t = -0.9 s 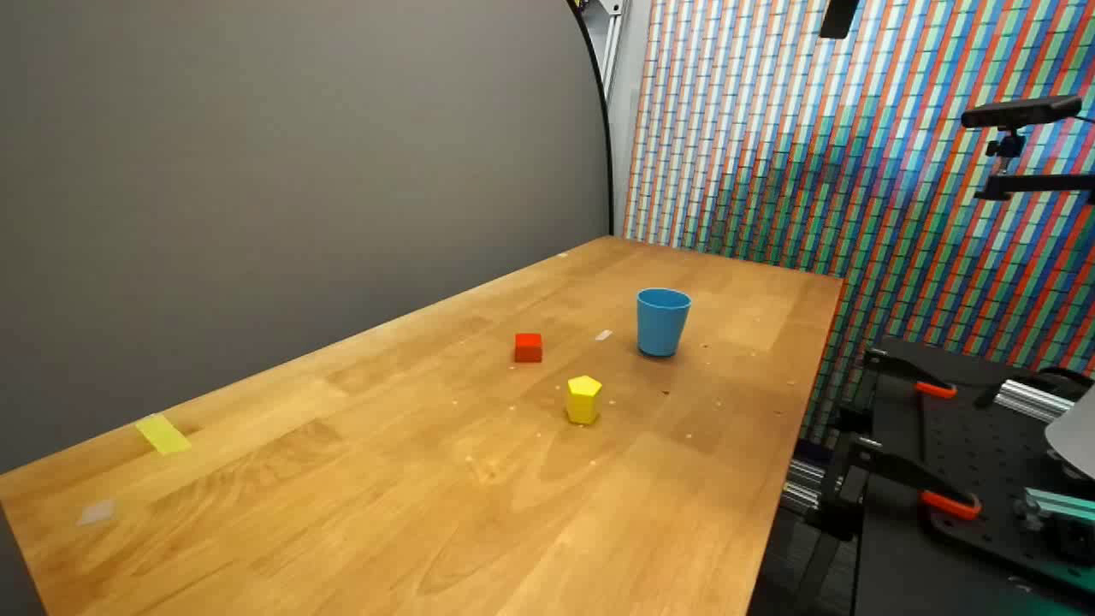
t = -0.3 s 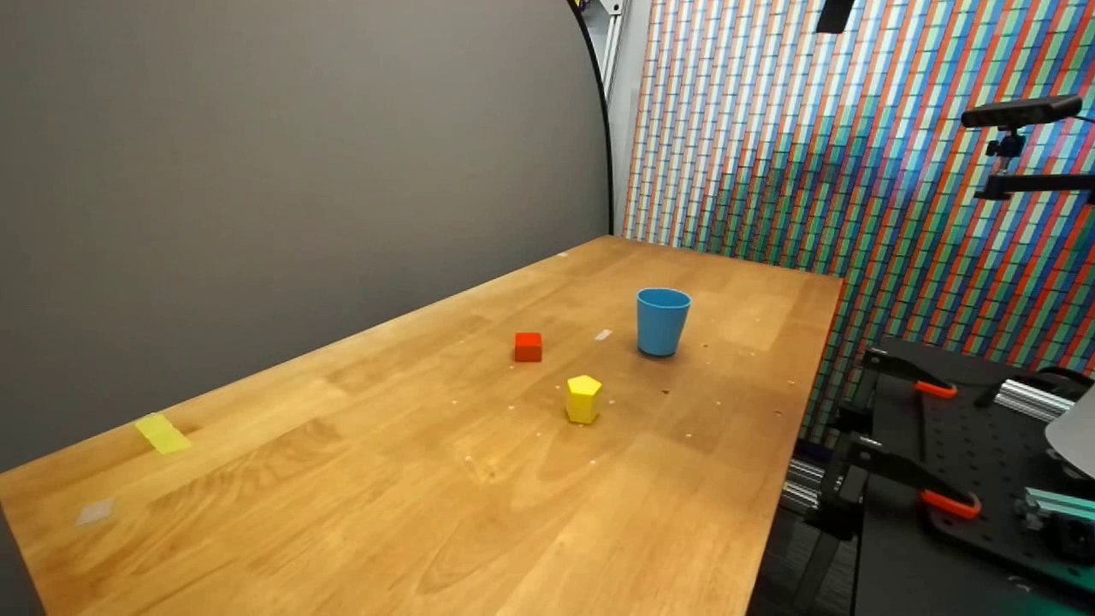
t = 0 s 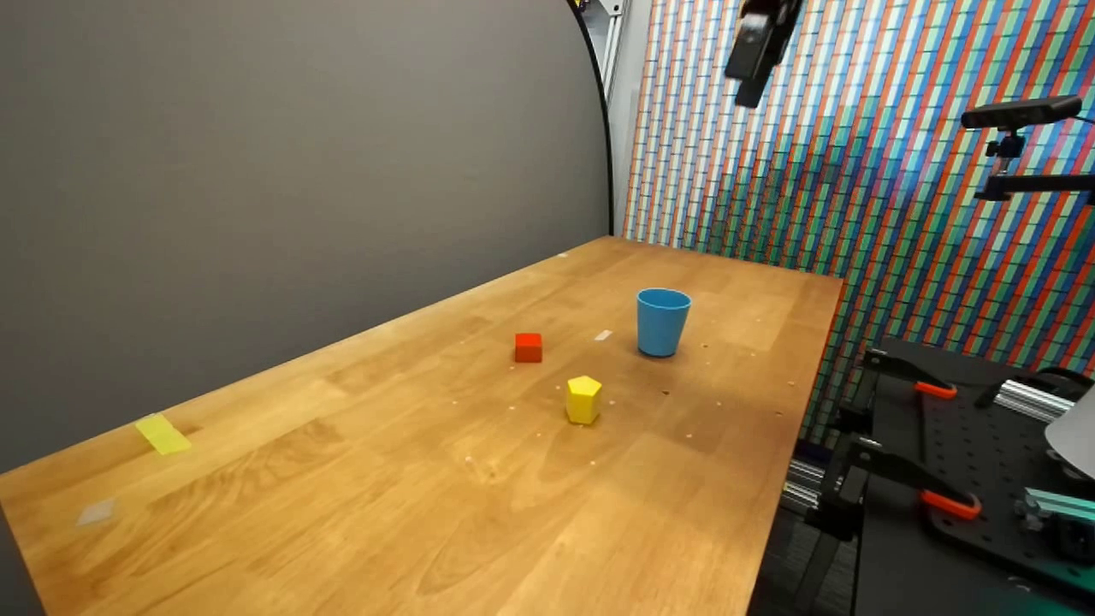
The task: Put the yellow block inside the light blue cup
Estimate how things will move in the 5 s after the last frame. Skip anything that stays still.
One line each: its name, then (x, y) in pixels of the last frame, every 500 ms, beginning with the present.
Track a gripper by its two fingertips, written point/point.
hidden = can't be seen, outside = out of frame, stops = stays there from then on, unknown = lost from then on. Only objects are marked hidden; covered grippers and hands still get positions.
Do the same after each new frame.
yellow block: (583, 400) (583, 400) (583, 400) (579, 401) (575, 402) (579, 400) (594, 387) (619, 262) (639, 220) (654, 250) (651, 267)
gripper: (744, 104)/(738, 81) (651, 254)/(633, 280) (609, 340)/(589, 383) (578, 385)/(554, 432) (569, 399)/(554, 427) (573, 395)/(559, 418) (587, 388)/(575, 405) (607, 267)/(591, 280) (643, 187)/(625, 196) (662, 245)/(644, 255) (645, 272)/(628, 281)

